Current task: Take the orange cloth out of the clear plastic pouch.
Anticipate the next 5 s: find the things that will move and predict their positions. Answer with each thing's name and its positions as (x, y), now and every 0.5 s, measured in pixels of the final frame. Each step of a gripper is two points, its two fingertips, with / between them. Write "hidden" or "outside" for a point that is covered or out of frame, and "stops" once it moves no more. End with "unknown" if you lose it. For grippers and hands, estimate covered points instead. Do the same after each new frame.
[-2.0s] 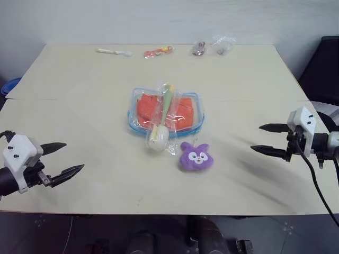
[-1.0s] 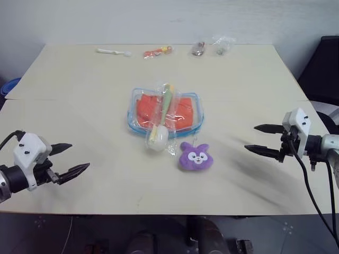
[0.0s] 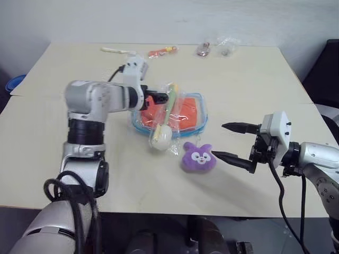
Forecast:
green brush in plastic wrap: (167, 118) (167, 120) (102, 90) (22, 160) (10, 169) (6, 167) (8, 168) (8, 168) (10, 167) stops
clear pouch with blue trim: (169, 113) (169, 113) (160, 113) (168, 111) (164, 111) (162, 111) (167, 109) (163, 116) (153, 127) (150, 127) (152, 129)
orange cloth: (168, 112) (169, 112) (160, 112) (168, 111) (164, 110) (162, 110) (165, 109) (161, 116) (152, 127) (149, 127) (153, 129)
left gripper: (167, 96)/(168, 99) (173, 113)/(174, 116) (105, 85)/(106, 90) (17, 140)/(18, 144) (22, 113)/(22, 116) (111, 104)/(113, 130) (133, 110)/(135, 127) (132, 128)/(133, 131) (122, 142)/(122, 144) (120, 141)/(119, 145) (122, 136)/(121, 145)
right gripper: (221, 125)/(211, 152) (220, 130)/(209, 157) (210, 124)/(201, 152) (193, 123)/(190, 153) (191, 122)/(190, 151) (204, 123)/(198, 151) (211, 124)/(201, 151) (213, 130)/(204, 157) (213, 139)/(207, 168) (212, 145)/(208, 175) (212, 143)/(209, 173)

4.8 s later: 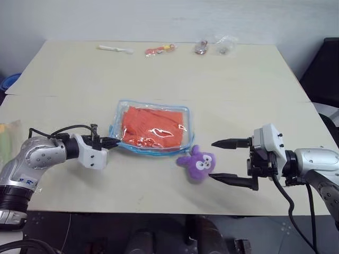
green brush in plastic wrap: (12, 166) (13, 167) (14, 167) (14, 167) (15, 165) (17, 164) (20, 161) (19, 162) (17, 163) (16, 164) (14, 165)
clear pouch with blue trim: (153, 129) (152, 130) (152, 131) (152, 131) (155, 130) (158, 130) (160, 130) (159, 130) (157, 130) (154, 128) (150, 126)
orange cloth: (153, 128) (153, 129) (153, 130) (153, 131) (155, 130) (158, 130) (161, 130) (159, 130) (158, 130) (155, 128) (151, 126)
purple plush toy: (197, 163) (197, 163) (197, 163) (197, 164) (199, 165) (203, 164) (204, 165) (204, 165) (202, 166) (179, 171) (157, 173)
left gripper: (121, 140)/(119, 144) (124, 130)/(123, 146) (127, 119)/(127, 147) (181, 129)/(170, 155) (202, 152)/(182, 170) (209, 161)/(197, 173) (182, 169)/(181, 171) (207, 160)/(195, 172) (203, 166)/(196, 172) (179, 174)/(174, 177) (158, 175)/(152, 180)
right gripper: (211, 144)/(208, 175) (214, 141)/(210, 171) (216, 138)/(212, 168) (238, 144)/(229, 172) (254, 149)/(240, 176) (249, 147)/(235, 174) (238, 144)/(228, 173) (238, 149)/(229, 177) (238, 151)/(228, 179) (226, 148)/(219, 177) (210, 142)/(205, 170)

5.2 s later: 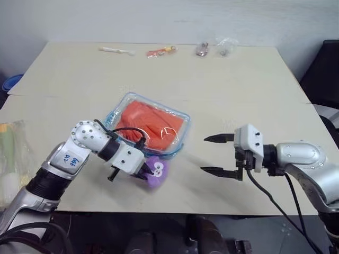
green brush in plastic wrap: (14, 166) (12, 167) (10, 170) stops
clear pouch with blue trim: (148, 126) (147, 126) (143, 126) (140, 126) (139, 126) (139, 125) (139, 125) (144, 130) (151, 139) (158, 147) (159, 147)
orange cloth: (149, 125) (148, 125) (144, 125) (141, 125) (139, 125) (140, 125) (140, 124) (144, 129) (152, 139) (159, 147) (160, 146)
purple plush toy: (153, 172) (150, 174) (147, 176) (144, 176) (144, 176) (146, 175) (148, 174) (134, 175) (105, 170) (85, 166) (86, 168)
left gripper: (154, 174)/(147, 179) (150, 167)/(140, 188) (134, 166)/(131, 187) (125, 171)/(126, 190) (122, 170)/(126, 188) (131, 174)/(132, 187) (139, 178)/(139, 185) (127, 181)/(126, 184) (97, 173)/(97, 177) (77, 169)/(77, 174) (97, 157)/(95, 170)
right gripper: (204, 140)/(200, 168) (189, 135)/(185, 163) (174, 140)/(173, 160) (165, 143)/(166, 155) (162, 147)/(163, 150) (162, 147)/(163, 150) (162, 147)/(164, 149) (170, 150)/(171, 152) (185, 158)/(186, 160) (196, 164)/(197, 167) (201, 153)/(199, 165)

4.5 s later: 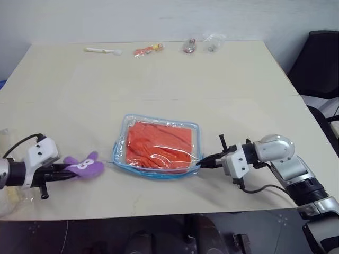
green brush in plastic wrap: (8, 174) (9, 172) (9, 170) stops
clear pouch with blue trim: (158, 147) (159, 147) (161, 146) (162, 146) (165, 146) (173, 138) (178, 134) (179, 132) (179, 132) (177, 129) (180, 126)
orange cloth: (159, 147) (160, 146) (161, 146) (162, 146) (165, 145) (171, 137) (176, 133) (176, 132) (175, 131) (174, 129) (179, 140)
purple plush toy: (85, 166) (86, 168) (88, 169) (88, 170) (91, 170) (97, 169) (109, 166) (111, 165) (112, 165) (113, 164) (115, 163)
left gripper: (77, 169)/(77, 174) (97, 157)/(95, 170) (116, 146)/(112, 166) (131, 138)/(125, 163) (135, 157)/(133, 160) (144, 141)/(144, 145) (154, 138)/(154, 141) (156, 138)/(156, 141) (157, 137)/(157, 140) (157, 136)/(157, 139) (157, 133)/(157, 135)
right gripper: (196, 164)/(197, 167) (201, 153)/(199, 165) (205, 142)/(200, 164) (209, 135)/(202, 163) (210, 138)/(203, 167) (201, 159)/(199, 169) (185, 155)/(182, 159) (190, 141)/(183, 152) (195, 136)/(183, 153) (190, 134)/(181, 146) (190, 144)/(190, 151)

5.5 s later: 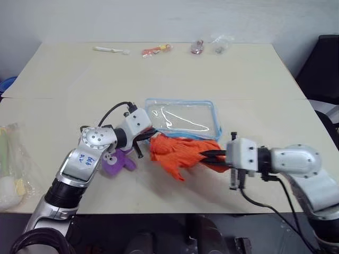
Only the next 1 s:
orange cloth: (185, 154) (222, 139) (240, 117)
purple plush toy: (117, 161) (120, 162) (123, 159)
left gripper: (157, 130)/(157, 132) (151, 133)/(162, 147) (155, 124)/(160, 151)
right gripper: (200, 153)/(200, 161) (245, 107)/(245, 117) (261, 116)/(261, 121)

